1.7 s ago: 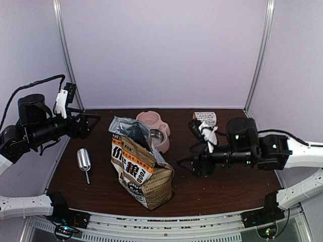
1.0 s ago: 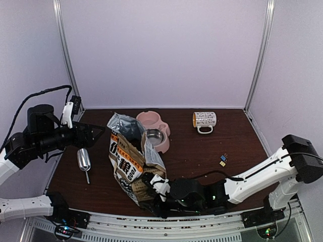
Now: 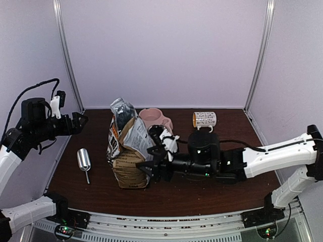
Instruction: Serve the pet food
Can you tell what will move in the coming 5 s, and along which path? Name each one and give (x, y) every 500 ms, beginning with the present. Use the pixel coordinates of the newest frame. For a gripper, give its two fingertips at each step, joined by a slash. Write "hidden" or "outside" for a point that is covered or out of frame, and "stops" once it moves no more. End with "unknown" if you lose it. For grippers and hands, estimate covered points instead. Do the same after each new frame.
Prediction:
pink double pet bowl with steel insert: (156, 129) (156, 129) (156, 129) (156, 129) (156, 129) (164, 134) (173, 141) (178, 146) (182, 150) stops
robot's left gripper: (72, 121)/(88, 119) (65, 132)/(81, 128) (65, 151)/(79, 144) (66, 156)/(81, 148) (67, 155)/(81, 147) (67, 155)/(81, 147) (67, 154)/(81, 146) (67, 155)/(81, 147) (67, 155)/(81, 147) (71, 162)/(83, 154) (73, 162)/(81, 156)
robot's right gripper: (137, 164)/(148, 151) (164, 135)/(176, 132) (161, 128)/(174, 127) (163, 131)/(175, 130) (168, 135)/(179, 134) (175, 138)/(185, 137) (193, 149)/(203, 147) (200, 157)/(210, 155) (184, 146)/(195, 144) (186, 158)/(195, 157) (183, 158)/(192, 157)

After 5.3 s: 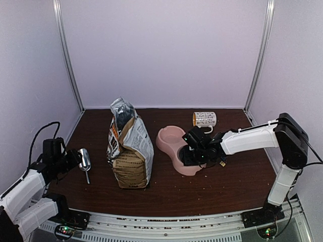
metal scoop: (84, 163) (84, 163) (84, 162) (83, 158) (81, 146) (86, 126) (91, 106) (109, 99) (115, 97) (119, 96) (146, 96)
robot's left gripper: (73, 160)/(81, 155) (75, 162)/(80, 158) (77, 163)/(80, 161) (78, 160)/(79, 160) (70, 144)/(70, 144) (65, 118)/(66, 118) (88, 102)/(88, 102) (107, 95)/(107, 95) (115, 94)/(116, 94) (114, 94)/(114, 94) (100, 98)/(108, 92)
robot's right gripper: (183, 160)/(192, 159) (182, 148)/(192, 148) (189, 142)/(199, 143) (191, 146)/(201, 146) (193, 137)/(203, 138) (174, 132)/(184, 128) (151, 130)/(164, 124) (139, 125)/(152, 118) (116, 132)/(127, 126) (123, 124)/(127, 123) (152, 120)/(155, 119)

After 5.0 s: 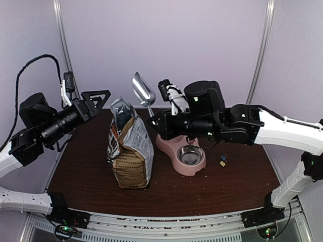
metal scoop: (145, 95) (160, 118) (155, 141) (151, 153) (151, 153) (151, 151) (153, 143) (152, 138) stops
robot's left gripper: (102, 99)/(109, 93) (112, 109)/(121, 114) (127, 129)/(128, 137) (130, 136)/(129, 141) (131, 141)/(131, 142) (132, 141)/(132, 142) (133, 136)/(134, 136) (131, 132)/(132, 132) stops
robot's right gripper: (149, 121)/(152, 120) (174, 143)/(175, 142) (179, 169)/(179, 167) (177, 175)/(177, 173) (176, 175)/(176, 173) (177, 170)/(177, 167) (185, 152)/(186, 148) (177, 139)/(178, 137) (169, 143)/(171, 142) (168, 142)/(169, 141) (167, 142)/(168, 142)

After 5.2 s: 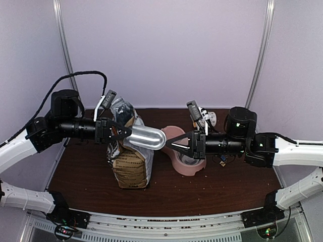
brown and white pet food bag: (130, 147) (130, 147) (130, 147) (130, 147) (130, 146) (130, 146) (129, 145) (130, 145) (136, 149) (143, 155) (145, 157)
metal scoop: (150, 139) (166, 130) (175, 130) (178, 134) (181, 134) (183, 134) (179, 135) (175, 129) (170, 120) (160, 122) (155, 129)
robot's left gripper: (130, 132)/(131, 132) (111, 116)/(119, 120) (100, 119)/(114, 120) (109, 122)/(122, 121) (109, 126)/(117, 126) (115, 128)/(115, 128) (107, 122)/(107, 122) (109, 123)/(109, 123) (129, 126)/(129, 126) (135, 134)/(135, 134) (132, 135)/(132, 135)
robot's right gripper: (167, 142)/(168, 142) (181, 135)/(182, 134) (188, 135)/(189, 134) (190, 140)/(191, 139) (194, 139)/(195, 138) (194, 140)/(195, 139) (189, 139)/(191, 138) (187, 138)/(189, 137) (184, 120)/(186, 118) (170, 126)/(173, 124) (165, 133)/(167, 132)

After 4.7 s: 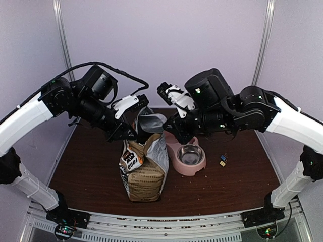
metal scoop: (157, 124) (154, 131) (143, 148) (140, 153) (141, 152) (143, 149) (149, 144) (155, 139) (158, 135) (161, 126) (160, 122)
robot's left gripper: (137, 137)/(137, 137) (134, 136)/(134, 136) (140, 135)/(140, 135) (138, 134)/(138, 134) (138, 134)/(138, 135) (137, 136)/(138, 137) (134, 136)/(134, 137) (132, 137)/(132, 137) (119, 112)/(130, 126) (120, 105)/(131, 122) (136, 117)/(138, 122)
robot's right gripper: (165, 126)/(167, 124) (164, 131)/(166, 130) (156, 142)/(157, 140) (149, 151)/(151, 150) (149, 155)/(151, 154) (152, 158)/(154, 157) (162, 145)/(164, 145) (168, 134)/(169, 135) (170, 132)/(172, 132) (180, 121)/(181, 121) (178, 121)/(179, 122)

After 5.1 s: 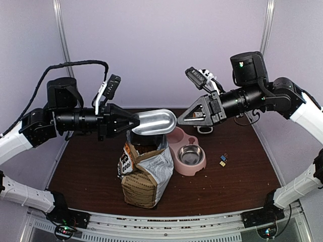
brown and white pet food bag: (145, 161) (145, 161) (145, 161) (145, 161) (145, 161) (145, 161) (145, 161) (146, 162) (148, 165) stops
metal scoop: (159, 122) (157, 122) (150, 125) (148, 129) (152, 126) (160, 122) (157, 136) (153, 140) (152, 149) (146, 157) (144, 156)
robot's left gripper: (138, 119)/(139, 122) (138, 121)/(138, 121) (130, 127)/(130, 127) (129, 131)/(130, 131) (129, 132)/(129, 132) (114, 117)/(126, 120) (123, 127)/(135, 132) (135, 131)/(135, 131) (149, 136)/(149, 136) (148, 137)/(148, 137) (147, 138)/(147, 138)
robot's right gripper: (178, 121)/(179, 122) (176, 123)/(177, 122) (172, 132)/(175, 120) (166, 134)/(168, 125) (167, 132)/(167, 130) (178, 122)/(179, 120) (171, 134)/(172, 133) (163, 144)/(164, 143) (175, 150)/(176, 149) (165, 161)/(166, 161) (161, 158)/(162, 158)

